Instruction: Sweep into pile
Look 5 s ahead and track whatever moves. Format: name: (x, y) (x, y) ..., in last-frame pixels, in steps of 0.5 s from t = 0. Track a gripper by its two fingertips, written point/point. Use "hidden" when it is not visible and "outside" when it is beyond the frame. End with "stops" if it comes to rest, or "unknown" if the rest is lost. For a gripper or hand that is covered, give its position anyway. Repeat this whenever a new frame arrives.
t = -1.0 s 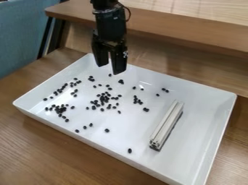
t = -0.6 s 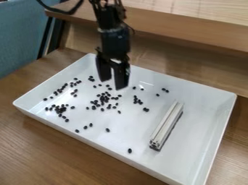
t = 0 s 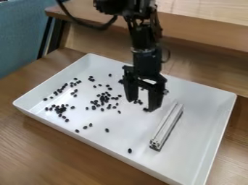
silver aluminum bar: (167, 125) (167, 125) (167, 125) (167, 125) (170, 126) (163, 128) (137, 127) (125, 119) (114, 110) (104, 102) (94, 97)
black beans: (95, 101) (95, 101) (95, 101) (95, 101) (95, 101) (95, 101) (95, 101) (95, 100) (93, 99) (90, 98) (88, 97)
black robot gripper: (132, 101)/(153, 110) (139, 104)/(162, 113) (154, 108)/(179, 118) (155, 117)/(180, 129) (162, 126)/(184, 137) (158, 129)/(170, 136) (133, 126)/(143, 134) (121, 119)/(129, 127) (110, 111)/(119, 118) (99, 102)/(110, 108) (89, 98)/(101, 103)

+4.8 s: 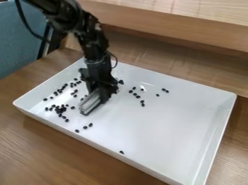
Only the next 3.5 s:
silver aluminum bar: (98, 97) (89, 98) (80, 100) (73, 101) (67, 102) stops
black beans: (89, 97) (86, 97) (83, 97) (81, 97) (78, 98) stops
black robot gripper: (93, 97)/(105, 103) (84, 99)/(96, 104) (74, 101)/(87, 105) (67, 101)/(80, 106) (61, 101)/(75, 106) (57, 102)/(80, 105) (64, 89)/(86, 92) (85, 69)/(106, 74)

